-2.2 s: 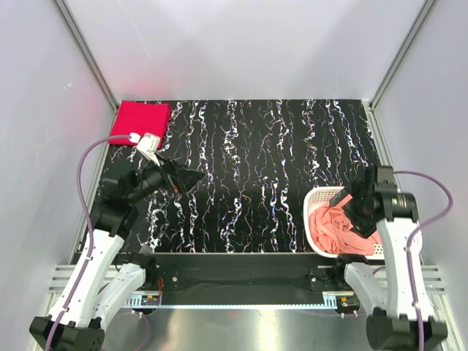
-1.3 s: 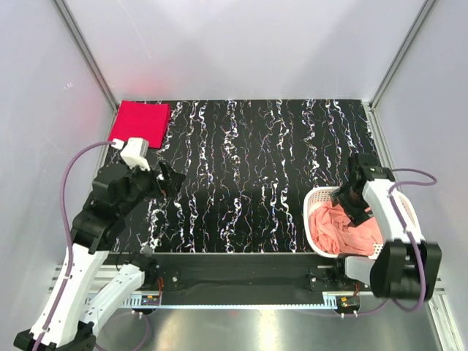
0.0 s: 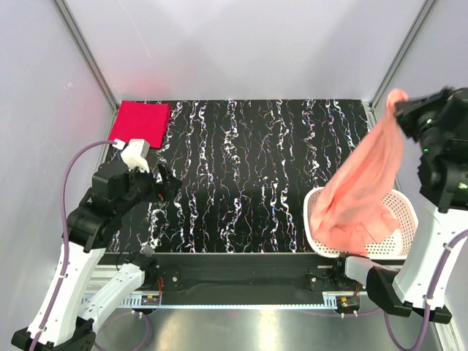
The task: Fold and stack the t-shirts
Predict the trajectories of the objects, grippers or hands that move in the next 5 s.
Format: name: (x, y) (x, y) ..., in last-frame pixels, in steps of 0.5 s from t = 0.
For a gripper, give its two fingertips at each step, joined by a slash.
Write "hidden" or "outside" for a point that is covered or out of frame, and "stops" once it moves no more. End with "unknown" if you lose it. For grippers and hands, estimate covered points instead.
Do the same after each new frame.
salmon pink t-shirt: (360, 189) (312, 174) (254, 173) (219, 181) (228, 196) (271, 164) (271, 159) (219, 189) (208, 193) stops
robot's left gripper: (157, 179)/(182, 181) (153, 176)/(178, 177) (127, 180)/(150, 176) (139, 184)/(161, 178) (174, 189)/(194, 181) (182, 174)/(199, 167) (158, 178)/(176, 172) (134, 204)/(153, 192) (203, 188)/(222, 183) (228, 177)/(246, 175) (230, 184)/(230, 184)
robot's right gripper: (399, 101)/(399, 101) outside (233, 52)/(233, 52) (241, 145)/(241, 145) (259, 198)/(259, 198) (330, 93)/(330, 93) (245, 89)/(245, 89) (177, 141)/(195, 147) (278, 166)/(283, 167) (289, 174)/(299, 176) (277, 166)/(289, 170)

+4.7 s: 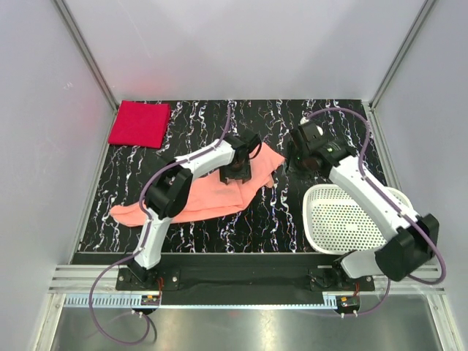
salmon pink t-shirt: (208, 193) (208, 192) (206, 190) (203, 168) (197, 133) (187, 113) (207, 133) (197, 139) (196, 149) (209, 184) (209, 188)
robot's left gripper: (228, 183)/(242, 182) (221, 174)/(221, 174) (187, 191)/(187, 191) (132, 144)/(132, 144) (107, 38)/(107, 38) (28, 19)/(28, 19) outside (71, 11)/(71, 11) (115, 150)/(115, 150) (168, 200)/(168, 200) (173, 192)/(180, 188)
robot's right gripper: (284, 174)/(297, 176) (273, 160)/(287, 167) (269, 160)/(273, 162) (286, 130)/(286, 130) (319, 57)/(319, 57) (333, 67)/(333, 67) (296, 47)/(296, 47) (301, 75)/(301, 75) (291, 168)/(291, 168) (283, 201)/(283, 201) (263, 184)/(275, 189)

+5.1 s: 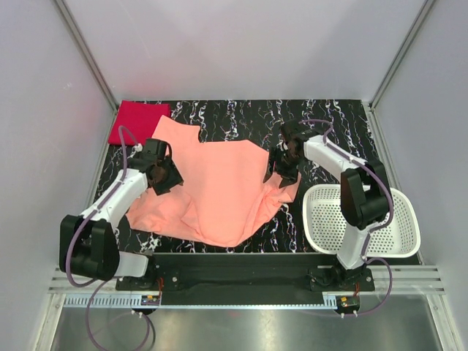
robot's left gripper: (170, 190)/(181, 184) (162, 191)/(176, 182) (157, 195)/(171, 187) (148, 199)/(166, 188) (148, 199)/(164, 189) (164, 188)/(174, 184) (170, 190)/(180, 188) (175, 190)/(178, 189) stops
robot's right gripper: (265, 182)/(279, 187) (270, 184)/(277, 188) (269, 185)/(274, 188) (270, 187)/(273, 189) (276, 186)/(276, 186) (281, 180)/(281, 180) stops

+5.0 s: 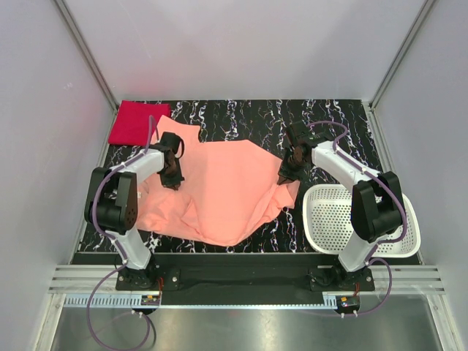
salmon pink t-shirt: (208, 187) (208, 174) (196, 133) (171, 152) (172, 196) (202, 194) (218, 189) (219, 182) (221, 180) (223, 184) (224, 187)
robot's left gripper: (176, 188)/(176, 188) (167, 161)/(167, 161) (85, 82)/(85, 82) outside (94, 73)/(94, 73) (136, 121)/(136, 121) (135, 113)/(135, 113) (144, 117)/(144, 117) (150, 118)/(150, 118) (163, 132)/(163, 132) (157, 148)/(157, 148)
robot's right gripper: (279, 183)/(279, 183) (282, 165)/(282, 165) (314, 79)/(314, 79) (398, 70)/(398, 70) (305, 86)/(305, 86) (268, 113)/(268, 113) (262, 98)/(262, 98) (276, 95)/(276, 95) (279, 98)/(279, 98) (281, 111)/(281, 111) (292, 112)/(292, 112)

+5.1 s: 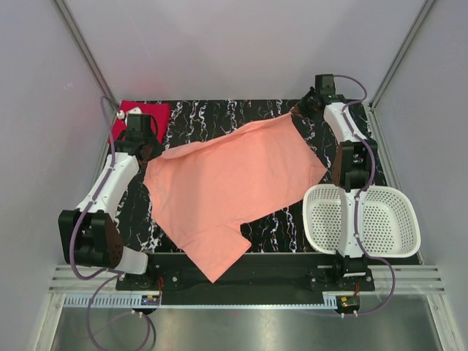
robot's left gripper: (157, 152)/(157, 152) (158, 172)/(158, 172) (157, 178)/(157, 178) (160, 185)/(160, 185) (152, 192)/(165, 184) (145, 175)/(160, 165) (144, 177)/(158, 167) (149, 177)/(155, 172) (142, 178)/(148, 172) (136, 166)/(152, 155) (172, 172)/(185, 167)
robot's right gripper: (292, 112)/(292, 112) (295, 128)/(295, 128) (297, 130)/(297, 130) (301, 130)/(301, 130) (304, 136)/(306, 138) (288, 113)/(299, 119) (282, 119)/(293, 125) (285, 123)/(289, 127) (284, 119)/(286, 122) (287, 111)/(300, 121) (303, 142)/(307, 144)

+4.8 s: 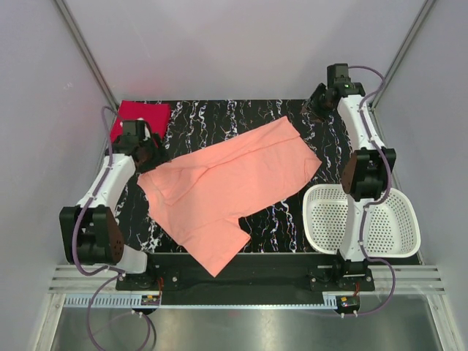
salmon pink t-shirt: (222, 186) (222, 186) (222, 186) (230, 188) (231, 189) (232, 189) (232, 189) (232, 189) (233, 189) (229, 187) (226, 183)
robot's left gripper: (155, 167)/(170, 160) (176, 175)/(189, 170) (175, 175)/(189, 170) (173, 176)/(186, 172) (172, 176)/(185, 172) (183, 170)/(196, 166) (194, 173)/(204, 169) (207, 184)/(216, 181) (208, 188)/(220, 186) (183, 186)/(197, 182) (173, 187)/(187, 180)
robot's right gripper: (302, 113)/(310, 120) (303, 154)/(304, 155) (306, 167)/(306, 167) (329, 182)/(330, 182) (310, 162)/(317, 165) (302, 166)/(310, 168) (300, 165)/(308, 168) (300, 167)/(308, 170) (299, 172)/(307, 176) (299, 159)/(307, 162) (286, 142)/(295, 144)

